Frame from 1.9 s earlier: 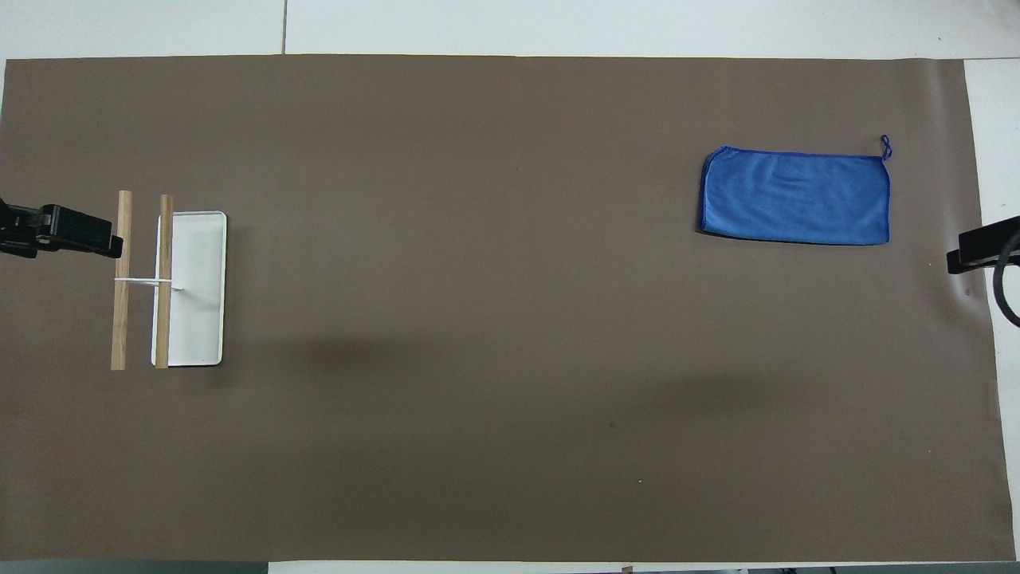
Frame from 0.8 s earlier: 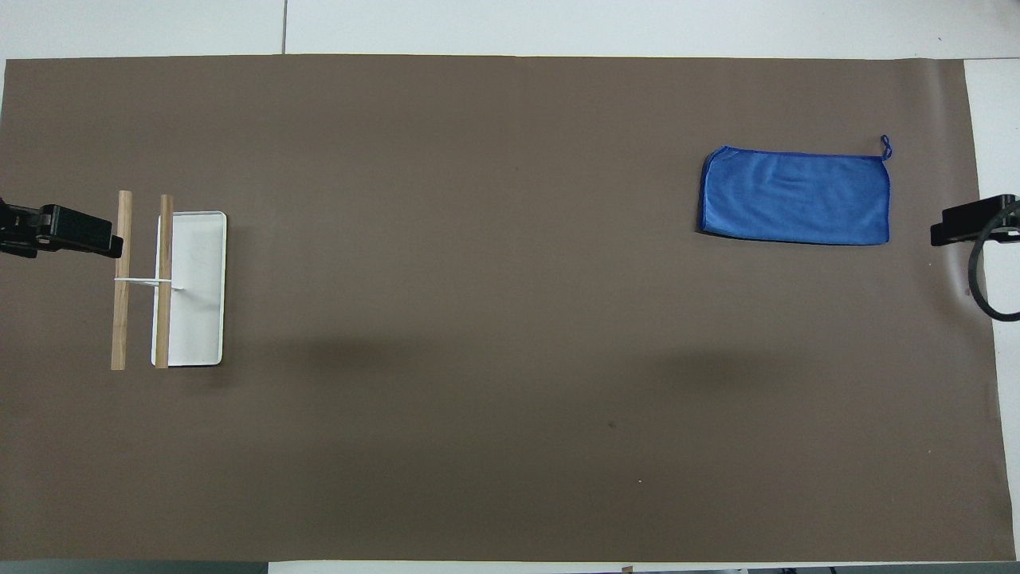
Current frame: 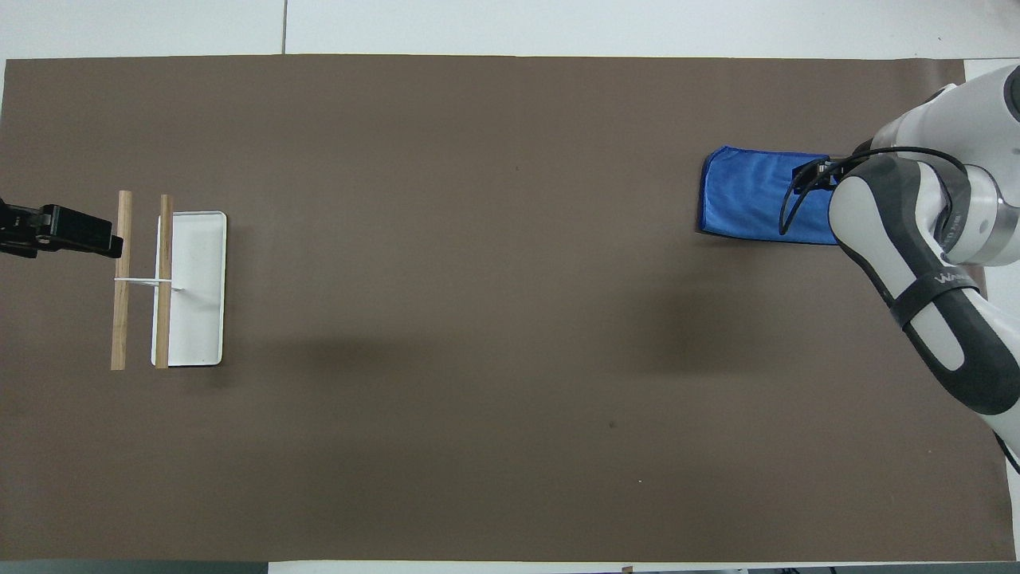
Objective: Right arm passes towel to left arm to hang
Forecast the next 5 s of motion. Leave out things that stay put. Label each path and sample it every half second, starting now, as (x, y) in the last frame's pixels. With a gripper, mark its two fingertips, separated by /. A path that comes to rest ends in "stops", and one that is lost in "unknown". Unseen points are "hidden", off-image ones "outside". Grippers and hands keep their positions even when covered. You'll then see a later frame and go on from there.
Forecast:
blue towel: (795, 196) (795, 196) (795, 196) (792, 199) (775, 203) (694, 211) (561, 237) (442, 262) (370, 273) stops
robot's left gripper: (114, 248)/(34, 248) (114, 248)/(34, 248) (114, 248)/(34, 248) (114, 248)/(34, 248) (114, 248)/(34, 248) (114, 248)/(34, 248) (114, 248)/(34, 248) (127, 245)/(46, 254) (278, 210)/(217, 256) (339, 208)/(297, 263) (364, 221)/(330, 274)
robot's right gripper: (857, 190)/(797, 188) (821, 198)/(766, 199) (818, 208)/(765, 209) (801, 206)/(782, 207) (791, 201)/(787, 201) (707, 191)/(702, 190) (578, 216)/(574, 212) (463, 240)/(459, 236) (393, 252)/(390, 247) stops

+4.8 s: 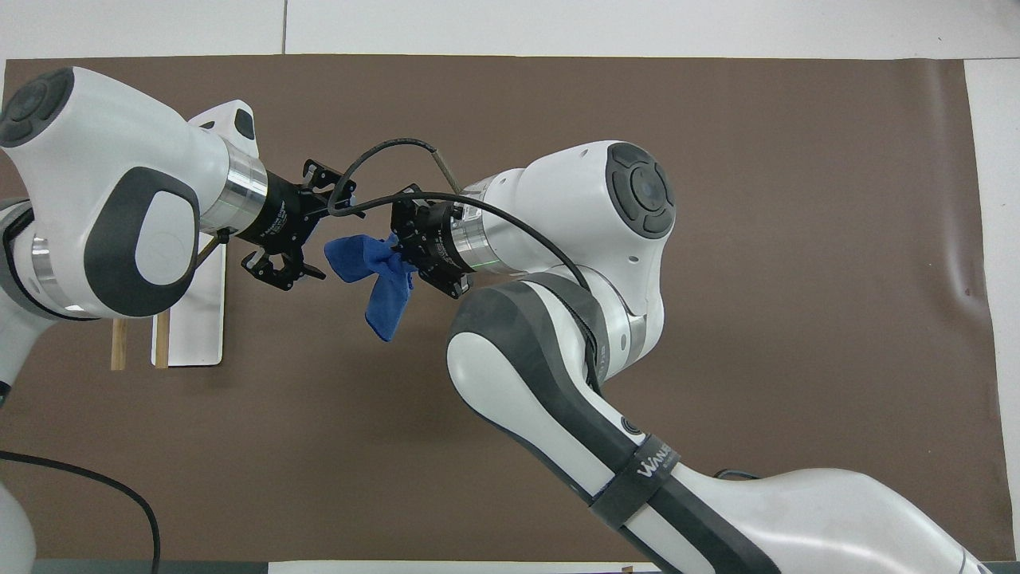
blue towel: (375, 276) (377, 277) (376, 275) (351, 252) (303, 238) (238, 245) (154, 250) (119, 254) (116, 258) (123, 263) (149, 264)
robot's left gripper: (357, 214)/(321, 271) (362, 242)/(349, 262) (342, 245)/(341, 247) (308, 222)/(307, 223) (246, 193)/(244, 195) (169, 192)/(167, 193) (45, 207)/(44, 208) outside outside outside (11, 243)/outside
robot's right gripper: (396, 256)/(393, 251) (398, 258)/(395, 253) (399, 259)/(395, 253) (544, 236)/(501, 202) (764, 185)/(702, 170) (922, 192)/(844, 180) (974, 212)/(886, 203) (976, 238)/(887, 232) (988, 249)/(900, 242) (996, 249)/(909, 242) (1002, 248)/(914, 240)

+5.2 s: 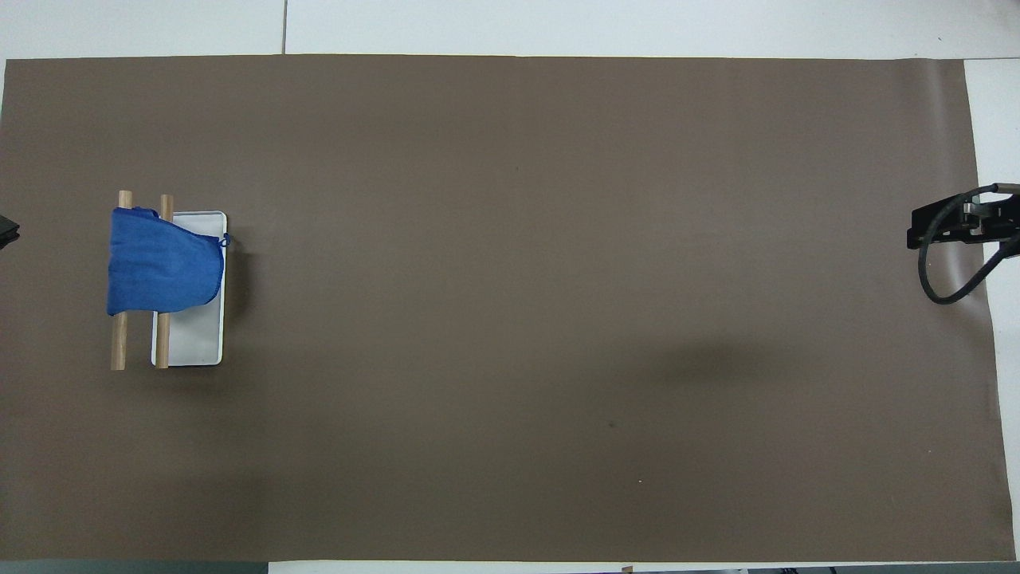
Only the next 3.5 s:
robot's left gripper: (4, 234)/outside (23, 173)/outside (54, 159)/outside (49, 207)/outside (74, 244)/outside (87, 257)/(4, 250) (88, 254)/(3, 252) unknown
robot's right gripper: (1001, 248)/(914, 240) (998, 249)/(913, 238) (995, 263)/(910, 253) (1011, 270)/(924, 259) stops

